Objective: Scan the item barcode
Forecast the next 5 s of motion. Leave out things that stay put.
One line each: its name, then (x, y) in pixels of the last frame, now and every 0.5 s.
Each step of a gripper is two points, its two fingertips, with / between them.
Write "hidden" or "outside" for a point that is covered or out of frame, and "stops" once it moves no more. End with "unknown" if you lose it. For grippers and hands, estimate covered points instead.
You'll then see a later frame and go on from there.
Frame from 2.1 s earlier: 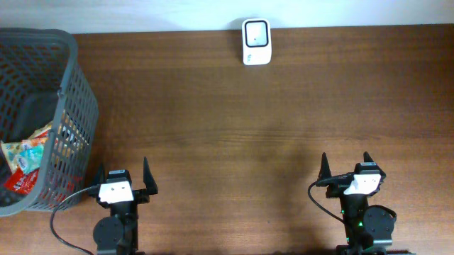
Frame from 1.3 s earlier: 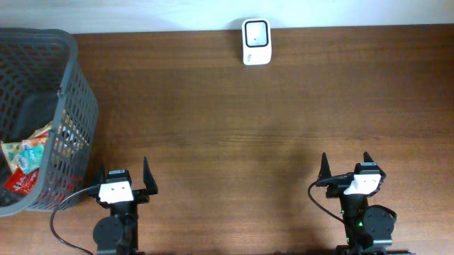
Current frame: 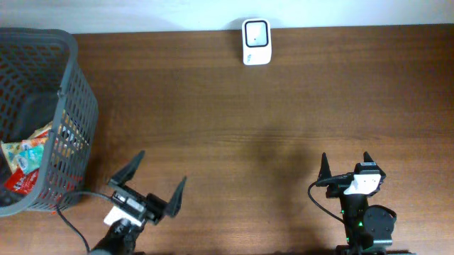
teal tissue pack: (30, 159) (30, 159) (30, 159) (30, 159) (31, 157) (33, 155) (29, 140) (16, 105) (28, 81) (142, 103) (233, 120)
robot's left gripper: (142, 152)/(181, 174) (82, 126)/(143, 144) (23, 26)/(90, 24) outside outside/(16, 123) (32, 171)/(47, 139) (38, 152)/(39, 149) (14, 129)/(14, 129) (63, 40)/(63, 40) (230, 112)/(232, 112) (178, 53)/(215, 48)

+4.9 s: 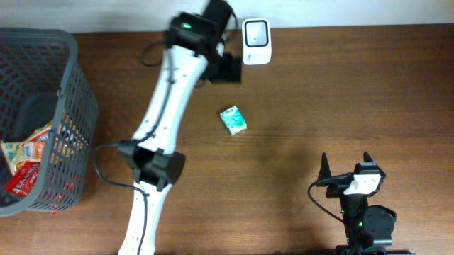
orange tissue pack: (35, 151) hidden (35, 151) (38, 151) (119, 87) (219, 123) (217, 128) stops
large yellow wipes packet: (35, 146) (35, 146) (35, 146) (35, 146) (35, 146) (35, 146) (35, 146) (36, 146) (38, 145) (41, 140) (18, 96)
robot's left gripper: (200, 80)/(236, 79) (4, 64)/(35, 29) (28, 150)/(40, 123) (39, 148)/(39, 148) (73, 65)/(74, 64) (219, 120)/(224, 120) (167, 63)/(206, 54) outside (28, 151)/(32, 119) (43, 150)/(43, 149) outside

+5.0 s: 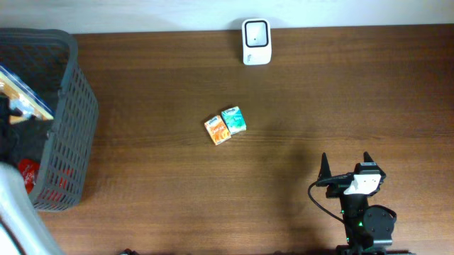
large yellow wipes packet: (18, 96) (139, 90) (254, 135) (260, 149) stops
red snack packet: (26, 178) (26, 178) (26, 178) (26, 178) (26, 178) (26, 178) (26, 178) (26, 178) (24, 162) (47, 95) (186, 79)
robot's left gripper: outside (170, 70)/(170, 70) (242, 123)/(258, 120) (54, 73)/(92, 46) outside/(2, 113) (16, 169)/(29, 140) (36, 168)/(52, 144) (46, 181)/(52, 171) (36, 163)/(36, 163) (18, 55)/(18, 55) (186, 60)/(186, 60)

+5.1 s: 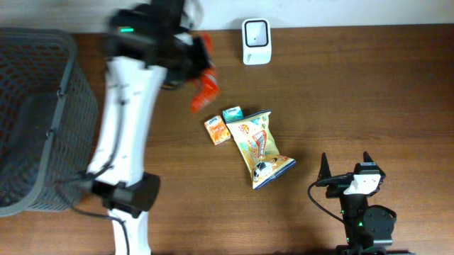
large yellow wipes packet: (260, 149) (260, 149) (260, 149) (260, 149) (260, 149) (260, 149) (260, 149) (260, 149) (260, 149) (265, 149) (280, 150)
red snack packet: (204, 76) (262, 129) (294, 129) (298, 129) (300, 130) (305, 132) (304, 132) (304, 132) (304, 132) (305, 132) (309, 131)
robot's left gripper: (207, 74)/(207, 74) (271, 106)/(271, 106) (285, 109)/(298, 110) (227, 104)/(241, 105) (276, 127)/(277, 127) (294, 136)/(298, 137) (195, 57)/(234, 56) (132, 84)/(179, 80) (130, 117)/(174, 112) (149, 128)/(174, 125) (164, 116)/(174, 115)
robot's right gripper: (325, 154)/(363, 153) (325, 154)/(363, 153) (325, 154)/(363, 153) (325, 154)/(363, 153) (325, 154)/(363, 153) (325, 154)/(363, 153) (325, 154)/(363, 153) (304, 161)/(331, 151) (301, 144)/(330, 140) (255, 133)/(256, 133) (274, 149)/(274, 149)

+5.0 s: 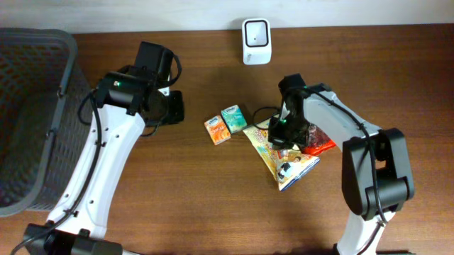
teal tissue pack: (234, 119) (232, 120) (216, 129) (194, 145) stops
orange tissue pack: (217, 130) (215, 131) (202, 140) (180, 157) stops
large yellow wipes packet: (281, 150) (281, 150) (281, 150) (281, 150) (281, 150) (282, 150) (287, 147) (238, 123) (249, 139) (235, 134) (226, 135)
robot's left gripper: (167, 114)/(174, 113) (183, 124)/(183, 124) (180, 124)/(181, 124) (175, 121)/(188, 119) (211, 113)/(242, 114) (245, 131)/(272, 135) (258, 132)/(258, 132) (208, 127)/(208, 127) (222, 135)/(222, 135) (199, 131)/(199, 131) (211, 134)/(211, 134)
robot's right gripper: (275, 147)/(275, 148) (247, 108)/(248, 108) (216, 127)/(216, 127) (259, 100)/(259, 100) (312, 115)/(313, 115) (337, 110)/(379, 122) (334, 118)/(374, 128) (278, 124)/(286, 126) (253, 134)/(253, 134) (296, 146)/(296, 146) (244, 134)/(245, 134)

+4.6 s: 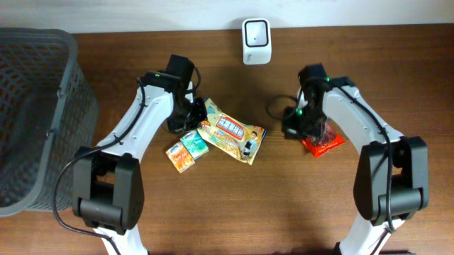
teal tissue pack: (194, 145) (194, 145) (194, 145) (194, 145) (193, 145) (193, 145) (189, 145) (184, 145) stops
orange tissue pack: (180, 157) (180, 157) (180, 157) (180, 157) (180, 157) (180, 157) (176, 159) (170, 162) stops
large yellow wipes packet: (231, 132) (225, 136) (219, 140) (219, 136) (232, 133) (236, 135) (238, 134) (241, 132) (238, 132) (236, 132) (233, 129)
robot's left gripper: (200, 127)/(200, 127) (208, 136)/(208, 136) (170, 123)/(202, 118) (178, 107)/(181, 107) (199, 116)/(199, 116) (218, 125)/(218, 125) (204, 132)/(204, 132) (185, 117)/(185, 117) (213, 136)/(213, 136) (178, 118)/(207, 112) (207, 126)/(221, 123)
robot's right gripper: (283, 135)/(284, 135) (251, 144)/(251, 144) (271, 135)/(272, 135) (229, 150)/(229, 150) (257, 140)/(257, 140) (259, 123)/(259, 123) (256, 130)/(256, 130) (273, 124)/(275, 125) (271, 132)/(271, 132) (279, 117)/(311, 121) (281, 116)/(313, 121)

